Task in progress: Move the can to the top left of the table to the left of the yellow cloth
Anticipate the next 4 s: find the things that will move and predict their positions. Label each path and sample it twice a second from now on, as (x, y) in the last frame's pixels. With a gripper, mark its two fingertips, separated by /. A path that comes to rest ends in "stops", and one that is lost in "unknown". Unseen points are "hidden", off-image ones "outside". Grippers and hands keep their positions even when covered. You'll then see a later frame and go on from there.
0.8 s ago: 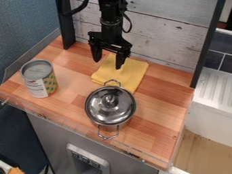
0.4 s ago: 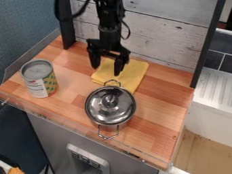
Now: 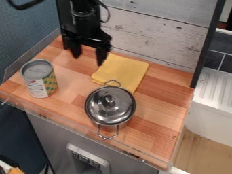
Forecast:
green and yellow tin can: (40, 78) (40, 78) (40, 78) (45, 74) (55, 68) (65, 62) (70, 58) stops
black robot gripper: (76, 58)/(99, 66) (44, 71)/(65, 80) (13, 83)/(32, 95) (9, 83)/(27, 96) (24, 76)/(42, 87) (39, 68)/(57, 79) (42, 58)/(61, 68) (32, 47)/(52, 57) (31, 46)/(51, 56)

